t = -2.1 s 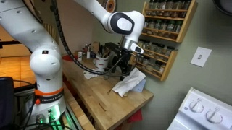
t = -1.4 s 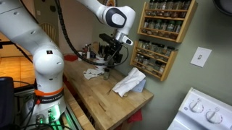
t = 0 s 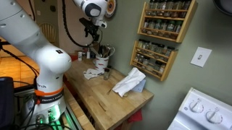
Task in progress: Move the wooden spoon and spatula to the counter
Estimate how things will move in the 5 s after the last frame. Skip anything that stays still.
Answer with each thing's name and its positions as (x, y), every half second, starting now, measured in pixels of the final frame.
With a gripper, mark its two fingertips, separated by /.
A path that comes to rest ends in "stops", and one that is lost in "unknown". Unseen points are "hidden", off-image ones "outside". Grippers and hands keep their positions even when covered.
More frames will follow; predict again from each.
gripper: (93, 44)/(87, 38) (91, 42)/(87, 37) (92, 42)/(87, 37) (94, 40)/(90, 36) (96, 40)/(93, 37) (95, 42)/(95, 39) (95, 42)/(96, 39) (96, 44)/(97, 41) (98, 44)/(100, 42) (99, 45)/(100, 44) (100, 46)/(101, 45)

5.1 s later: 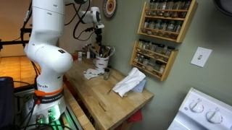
wooden spoon: (99, 55) (99, 55) (99, 55) (99, 55) (99, 55) (99, 55) (99, 55) (99, 55) (100, 55) (100, 52) (101, 48)
blue spatula with black handle: (101, 57) (101, 56) (101, 56) (101, 56) (101, 56) (101, 56) (101, 56) (101, 56) (101, 56) (101, 53) (102, 49)
gripper: (100, 46)/(101, 45) (101, 45)/(101, 45) (100, 45)/(101, 44) (97, 44)/(99, 42) (96, 43)/(98, 41) (97, 45)/(100, 44) (96, 46)/(98, 44) (97, 48)/(99, 47) (98, 48)/(99, 48) (99, 46)/(100, 46) (101, 40)/(102, 39)

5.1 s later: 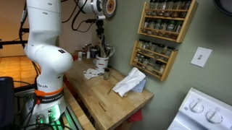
wooden spoon: (101, 47) (102, 44) (100, 55) (100, 55) (100, 55) (100, 55) (100, 55) (100, 55) (100, 54) (100, 48) (99, 40)
blue spatula with black handle: (102, 48) (102, 45) (101, 56) (101, 56) (101, 56) (101, 56) (101, 56) (101, 56) (101, 56) (100, 50) (100, 42)
gripper: (101, 39)/(102, 39) (102, 35)/(103, 34) (102, 29)/(103, 29) (101, 31)/(104, 31) (97, 38)/(104, 38) (96, 42)/(103, 41) (95, 45)/(101, 45) (97, 46)/(100, 47) (99, 46)/(100, 46) (99, 41)/(100, 41) (99, 32)/(100, 32)

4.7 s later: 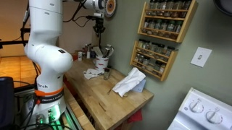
wooden spoon: (100, 44) (99, 37) (99, 32) (98, 31) (98, 30) (98, 30) (100, 34) (102, 37) (104, 41) (107, 46) (110, 50)
blue spatula with black handle: (100, 46) (99, 38) (98, 34) (98, 33) (98, 32) (98, 31) (100, 35) (101, 38) (103, 42) (107, 46) (110, 50)
gripper: (99, 37)/(100, 37) (99, 30)/(100, 30) (98, 25)/(100, 25) (98, 23)/(99, 23) (98, 19)/(100, 19) (98, 17)/(100, 17) (97, 14)/(98, 15) (100, 20)/(101, 21) (104, 30)/(105, 31) (104, 36)/(105, 36) (108, 37)/(109, 37)

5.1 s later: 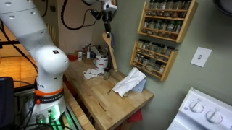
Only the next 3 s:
wooden spoon: (111, 51) (107, 60) (104, 69) (101, 76) (100, 79) (95, 92) (94, 95)
blue spatula with black handle: (111, 51) (107, 60) (104, 70) (101, 78) (100, 81) (96, 91) (95, 94)
gripper: (109, 38)/(110, 38) (109, 45)/(109, 46) (102, 58)/(102, 59) (102, 63)/(102, 63) (102, 64)/(101, 64) (102, 63)/(100, 63) (103, 60)/(102, 58)

